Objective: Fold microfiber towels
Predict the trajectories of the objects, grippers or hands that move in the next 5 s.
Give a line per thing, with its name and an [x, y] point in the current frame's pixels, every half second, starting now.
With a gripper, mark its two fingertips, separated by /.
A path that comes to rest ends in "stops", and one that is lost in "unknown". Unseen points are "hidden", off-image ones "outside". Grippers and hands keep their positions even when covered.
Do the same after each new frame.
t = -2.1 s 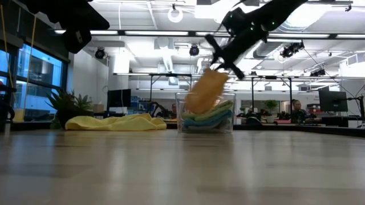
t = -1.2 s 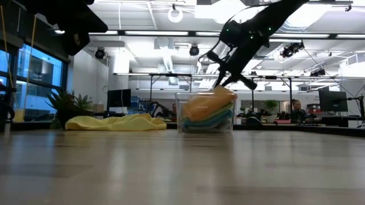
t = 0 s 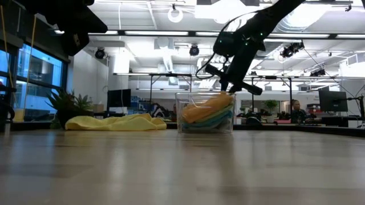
yellow microfiber towel: [116, 123] [116, 123] [116, 123] [116, 123] [116, 123] [116, 123] [116, 123] [116, 123] [104, 122] [84, 120] [57, 127]
robot's left gripper: [105, 19]/[105, 19] [105, 19]/[105, 19] [105, 19]/[105, 19] [113, 15]/[113, 15] [124, 12]/[125, 5] [88, 69]/[97, 67] [57, 108]/[74, 111] [52, 119]/[68, 123] [65, 121]/[66, 121] [26, 103]/[26, 103] outside
robot's right gripper: [220, 104]/[220, 104] [218, 104]/[219, 104] [224, 92]/[235, 96] [242, 74]/[252, 82] [245, 8]/[245, 26] [238, 22]/[240, 40] [234, 33]/[238, 50] [234, 32]/[238, 50] [234, 33]/[238, 51] [234, 33]/[238, 51] [202, 30]/[205, 50]

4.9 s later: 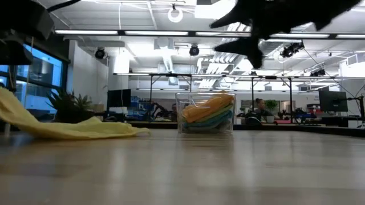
yellow microfiber towel: [59, 126] [52, 129] [52, 130] [58, 132] [58, 132] [58, 132] [58, 132] [58, 132] [59, 132] [64, 129] [80, 116]
robot's left gripper: outside outside outside [44, 38]/[30, 25] [118, 93]/[128, 92] [130, 110]/[140, 110] [127, 116]/[133, 117] [128, 123]/[134, 124] [130, 124]/[132, 124] [132, 91]/[132, 91] [115, 36]/[115, 36]
robot's right gripper: [214, 29]/[217, 49] [169, 83]/[173, 90] [156, 96]/[163, 101] [227, 100]/[230, 106] [253, 70]/[259, 85] [254, 76]/[261, 89] [255, 78]/[261, 90] [255, 78]/[261, 90] [254, 78]/[261, 90] [252, 74]/[259, 88] [233, 58]/[240, 74]

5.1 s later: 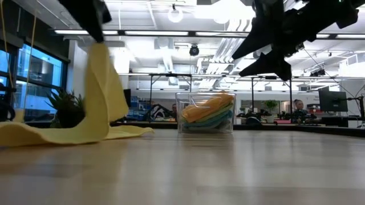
yellow microfiber towel: [83, 113] [50, 125] [41, 117] [41, 121] [42, 125] stops
robot's left gripper: [104, 33]/[104, 33] outside outside [0, 22]/[0, 22] outside outside outside stops
robot's right gripper: [233, 59]/[239, 74] [216, 66]/[222, 83] [147, 71]/[156, 86] [145, 78]/[157, 92] [122, 96]/[134, 108] [104, 107]/[111, 122] [96, 71]/[102, 88] [124, 89]/[127, 103] [124, 105]/[128, 111] [113, 113]/[119, 121] [109, 108]/[114, 119]

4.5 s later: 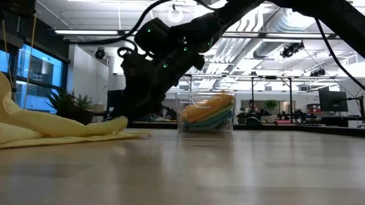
yellow microfiber towel: [43, 126] [43, 127] [48, 125] [60, 120] [64, 115] [55, 118] [50, 119] [46, 119] stops
robot's right gripper: [113, 113]/[119, 121] [109, 108]/[114, 119] [100, 108]/[108, 124] [82, 40]/[84, 67] [103, 64]/[108, 81] [113, 91]/[122, 106] [112, 83]/[119, 98] [120, 110]/[133, 124] [118, 111]/[128, 121] [118, 117]/[122, 117] [115, 121]/[122, 119]

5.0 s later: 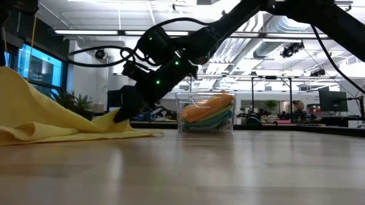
yellow microfiber towel: [46, 120] [69, 109] [92, 98] [115, 89] [132, 92] [149, 96] [167, 100] [189, 109] [209, 130] [220, 143] [222, 143]
robot's left gripper: outside outside [8, 43]/[8, 43] [64, 15]/[64, 15] [95, 6]/[95, 6] [66, 43]/[66, 43] outside [36, 72]/[36, 72] [64, 78]/[64, 78] [117, 89]/[117, 89] [120, 88]/[120, 88]
robot's right gripper: [115, 121]/[122, 119] [119, 125]/[123, 124] [120, 102]/[121, 103] [183, 26]/[183, 26] outside [246, 47]/[246, 47] [328, 43]/[328, 43] outside [306, 55]/[320, 79] [305, 24]/[312, 63] [364, 8]/[319, 46]

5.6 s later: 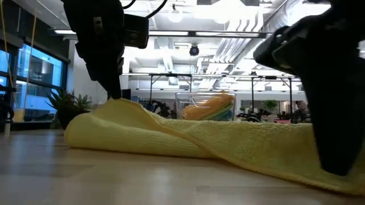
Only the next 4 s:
yellow microfiber towel: [222, 143] [222, 143] [223, 142] [215, 125] [209, 99] [229, 112] [236, 126] [235, 133] [237, 138]
robot's left gripper: [118, 87]/[118, 87] [118, 87]/[118, 87] [118, 87]/[118, 87] [90, 87]/[90, 87] outside [84, 58]/[84, 58] [141, 69]/[141, 69] [146, 72]/[146, 72] [143, 87]/[143, 87]
robot's right gripper: outside/[333, 166] outside/[363, 180] outside outside outside outside outside [356, 94]/[356, 94] [349, 106]/[349, 106]

